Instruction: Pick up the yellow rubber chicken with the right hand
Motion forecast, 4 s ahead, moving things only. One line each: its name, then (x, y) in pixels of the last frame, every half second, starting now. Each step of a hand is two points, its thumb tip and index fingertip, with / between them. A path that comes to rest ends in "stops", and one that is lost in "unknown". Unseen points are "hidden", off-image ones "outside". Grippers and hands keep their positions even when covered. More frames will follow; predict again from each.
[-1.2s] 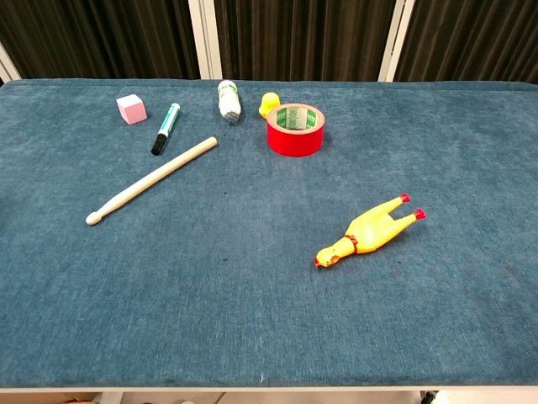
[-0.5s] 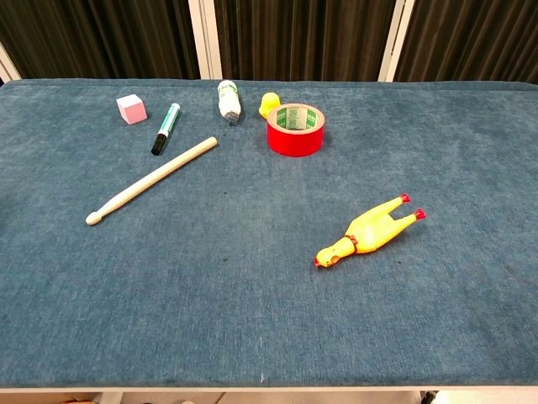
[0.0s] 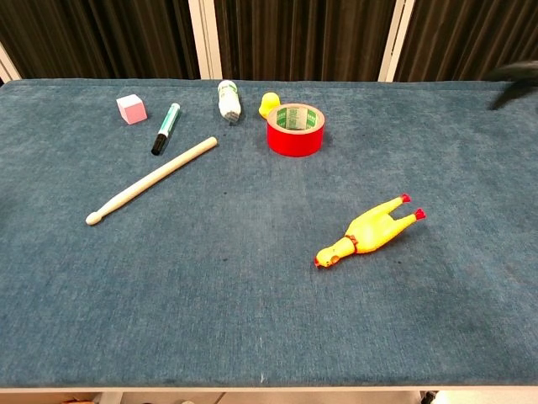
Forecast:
yellow rubber chicken: (370, 231) (370, 231) (370, 231) (370, 231) (370, 231) (369, 230) (375, 202) (395, 122) (438, 11)
five-fingered robot hand: (536, 182)/(483, 78) (430, 220)/(351, 120) (400, 253)/(323, 172) (385, 259)/(329, 208) (377, 258)/(336, 221) (361, 251)/(345, 234) (353, 222)/(346, 206) (367, 131)/(360, 117) (400, 8)/(395, 0)

